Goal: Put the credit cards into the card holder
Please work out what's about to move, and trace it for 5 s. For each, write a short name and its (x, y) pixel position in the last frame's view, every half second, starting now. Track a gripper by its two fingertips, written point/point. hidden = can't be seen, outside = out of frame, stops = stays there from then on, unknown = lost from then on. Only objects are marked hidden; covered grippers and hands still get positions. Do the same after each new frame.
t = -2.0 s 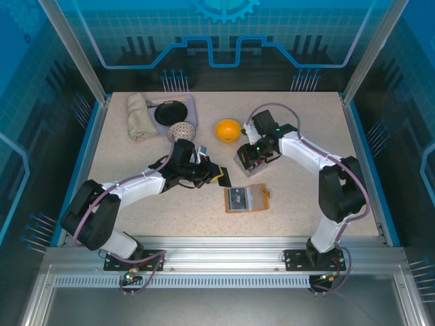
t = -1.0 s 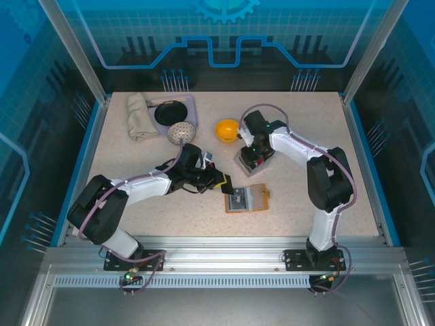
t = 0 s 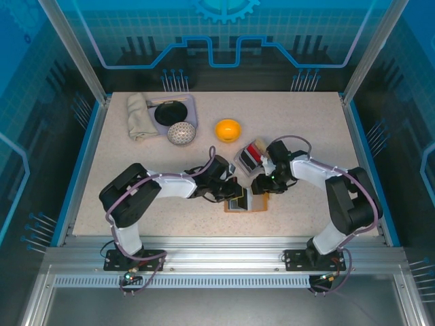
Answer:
robot's left gripper: (242, 195)/(242, 195) (244, 195)/(244, 195) (245, 195)/(245, 195) (242, 195)/(247, 193) (241, 196)/(242, 195) (241, 196)/(242, 195) (240, 196)/(244, 195) (236, 196)/(242, 193) stops
robot's right gripper: (255, 193)/(266, 193) (261, 195)/(265, 195) (261, 195)/(265, 195) (261, 195)/(265, 195) (261, 195)/(264, 195) (260, 195)/(262, 195) (260, 195)/(262, 195) (258, 194)/(259, 195) stops

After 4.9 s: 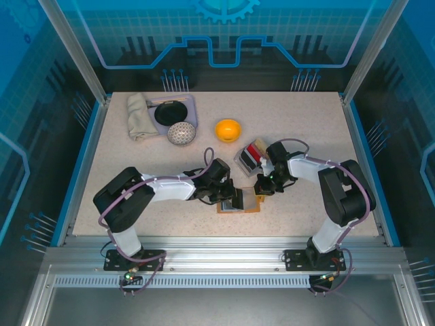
robot's left gripper: (233, 196)/(234, 196) (233, 196)/(233, 196) (234, 196)/(234, 195) (234, 196)/(234, 196) (236, 195)/(236, 195) (238, 195)/(238, 195) (242, 194)/(242, 193) (243, 193)/(243, 193) (241, 195)/(246, 193) (237, 197)/(241, 195) (238, 197)/(239, 197)

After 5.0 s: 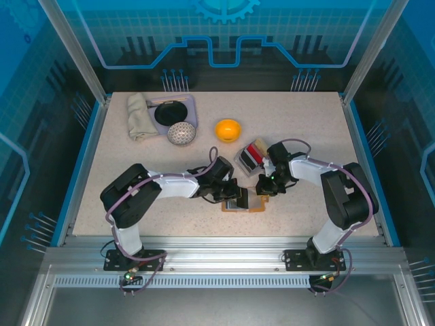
black credit card: (242, 198) (243, 197) (235, 194) (234, 187) (235, 179) (240, 177) (248, 187) (249, 192) (247, 190) (241, 186) (236, 185)
robot's left gripper: (238, 197)/(239, 197) (241, 196)/(241, 195) (232, 194)/(232, 194) (230, 178)/(230, 178) (232, 175)/(232, 175) (226, 183)/(232, 177) (212, 200)/(223, 192) (222, 200)/(229, 196) (227, 192)/(230, 191) stops
robot's right gripper: (258, 195)/(260, 195) (258, 194)/(262, 195) (258, 185)/(267, 186) (243, 177)/(251, 180) (239, 178)/(240, 179) (245, 175)/(245, 175) (252, 188)/(252, 188) (252, 191)/(252, 191) (252, 191)/(253, 191) (251, 182)/(251, 182) (241, 185)/(241, 185)

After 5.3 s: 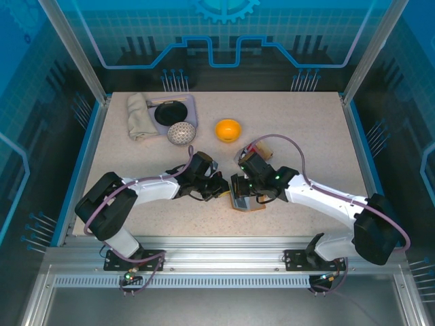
black credit card: (235, 186) (243, 189) (251, 191) (251, 193) (252, 193) (250, 193) (249, 194) stops
robot's right gripper: (239, 187)/(239, 187) (247, 189)/(247, 189) (255, 190)/(255, 190) (253, 193)/(254, 193) (256, 191)/(256, 191) (253, 194)/(253, 194) (253, 195)/(253, 195) (254, 197)/(254, 197) stops

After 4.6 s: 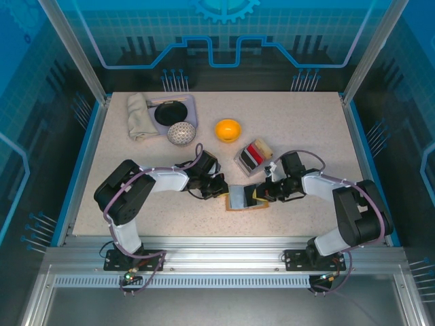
black credit card: (251, 195) (248, 197) (243, 197) (243, 197) (237, 196) (236, 197) (235, 198) (235, 198) (235, 196) (235, 195) hidden
robot's left gripper: (227, 193)/(227, 193) (227, 193)/(227, 193) (227, 193)/(227, 193) (227, 193)/(227, 193) (226, 193)/(226, 192) (224, 194)/(224, 193) (224, 194)/(224, 194) (223, 194)/(224, 194) (222, 192)/(222, 191) (232, 183)/(232, 183) (247, 191)/(256, 191)
robot's right gripper: (254, 197)/(255, 197) (252, 199)/(252, 199) (246, 198)/(249, 199) (248, 197)/(253, 199) (241, 197)/(244, 198) (257, 190)/(268, 190) (252, 193)/(265, 191) (262, 194)/(274, 190) (269, 193)/(269, 193) (264, 195)/(264, 195) (266, 196)/(266, 196)

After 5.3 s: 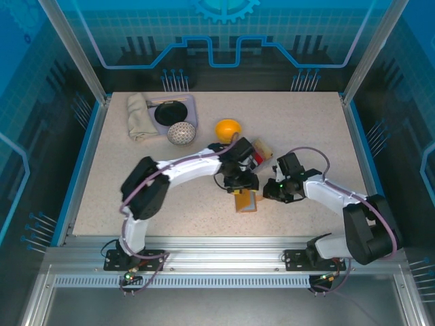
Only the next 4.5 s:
tan leather card holder: (245, 198) (245, 198) (245, 197) (245, 197) (245, 197) (248, 197) (251, 196) (252, 197) stops
robot's left gripper: (241, 192)/(254, 191) (228, 184)/(239, 181) (228, 188)/(233, 186) (227, 191)/(231, 190) (228, 192)/(232, 191) (237, 196)/(240, 195) (239, 196)/(246, 194) (239, 199)/(248, 198) (243, 199)/(249, 198) (243, 199)/(248, 198)
robot's right gripper: (265, 195)/(268, 196) (267, 193)/(269, 194) (258, 187)/(266, 188) (258, 192)/(263, 192) (262, 192)/(262, 192) (260, 190)/(260, 190) (263, 188)/(264, 188) (265, 189)/(265, 189) (259, 196)/(259, 196) (258, 196)/(259, 196)

